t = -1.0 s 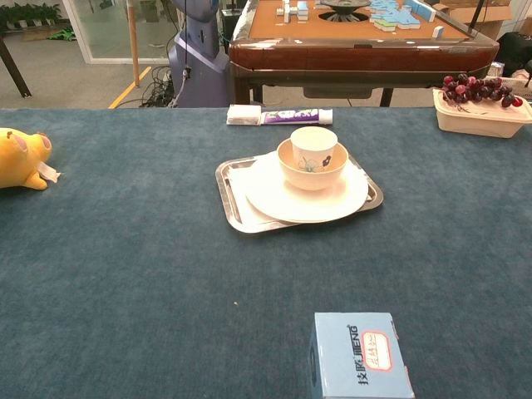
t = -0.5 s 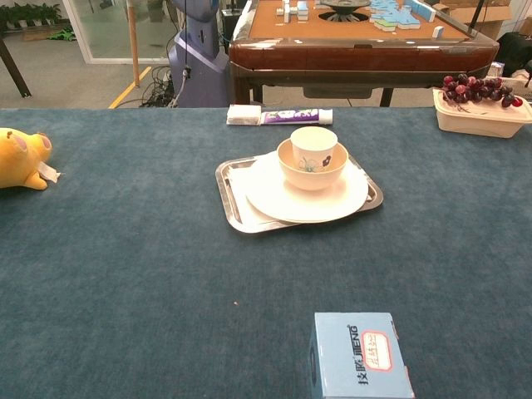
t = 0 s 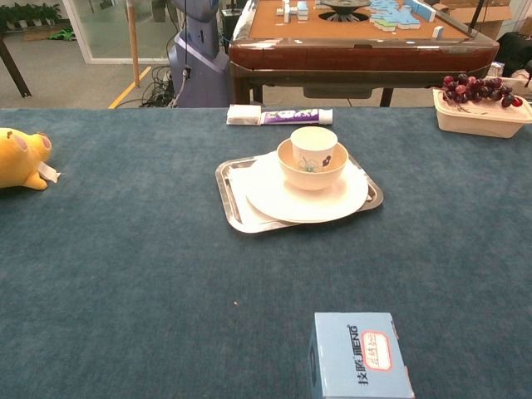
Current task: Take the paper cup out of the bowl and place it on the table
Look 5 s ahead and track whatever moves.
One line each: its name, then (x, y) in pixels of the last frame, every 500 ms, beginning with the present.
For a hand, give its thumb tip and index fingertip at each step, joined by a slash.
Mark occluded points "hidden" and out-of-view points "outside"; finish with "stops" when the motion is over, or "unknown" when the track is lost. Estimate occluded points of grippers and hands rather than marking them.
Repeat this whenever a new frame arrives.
white paper cup with blue flower: (313, 156) (313, 156) (313, 156) (313, 156) (313, 156) (313, 156) (315, 156) (315, 145) (316, 129) (340, 111) (417, 134)
five-fingered robot hand: outside (505, 153)/(460, 81) (411, 149)/(372, 91) (362, 155)/(325, 103) (331, 165)/(299, 111) (320, 166)/(297, 137) (315, 165)/(302, 136) (314, 154)/(300, 124) (315, 136)/(299, 106) (340, 121)/(322, 86) (424, 146)/(400, 106)

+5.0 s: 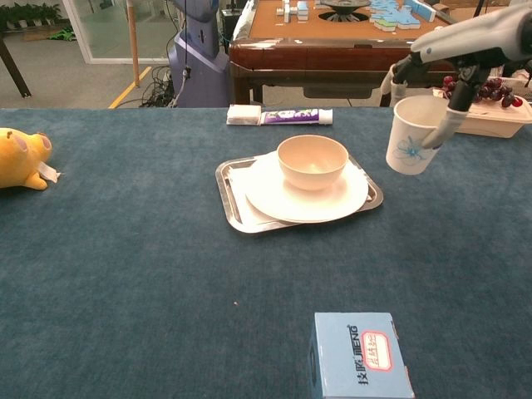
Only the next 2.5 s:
white paper cup with blue flower: (417, 134) (436, 184) (437, 205) (437, 211) stops
five-fingered robot hand: (424, 146)/(400, 106) (443, 198)/(416, 161) (444, 220)/(415, 184) (448, 220)/(410, 183) (459, 196)/(404, 143) outside

